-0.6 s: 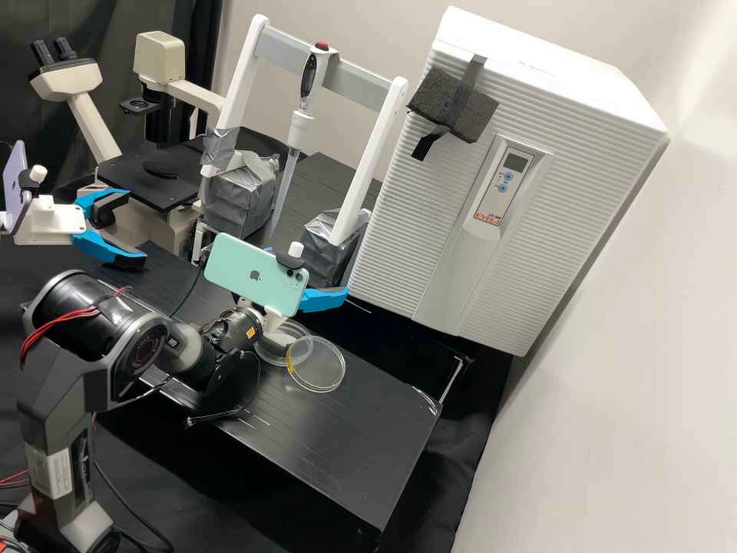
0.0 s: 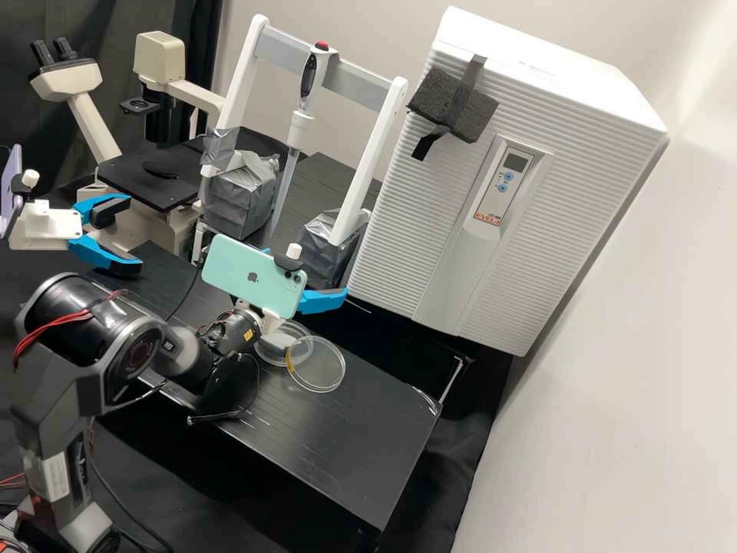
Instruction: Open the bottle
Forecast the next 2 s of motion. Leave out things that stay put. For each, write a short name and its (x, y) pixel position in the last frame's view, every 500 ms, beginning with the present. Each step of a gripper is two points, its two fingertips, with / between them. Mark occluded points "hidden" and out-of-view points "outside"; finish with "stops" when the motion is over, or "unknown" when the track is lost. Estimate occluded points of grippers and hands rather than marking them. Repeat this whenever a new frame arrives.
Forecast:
robot's right gripper: (347, 294)/(263, 248) (312, 274)/(214, 234) (284, 280)/(186, 248) (254, 253)/(227, 245) (259, 247)/(233, 240)

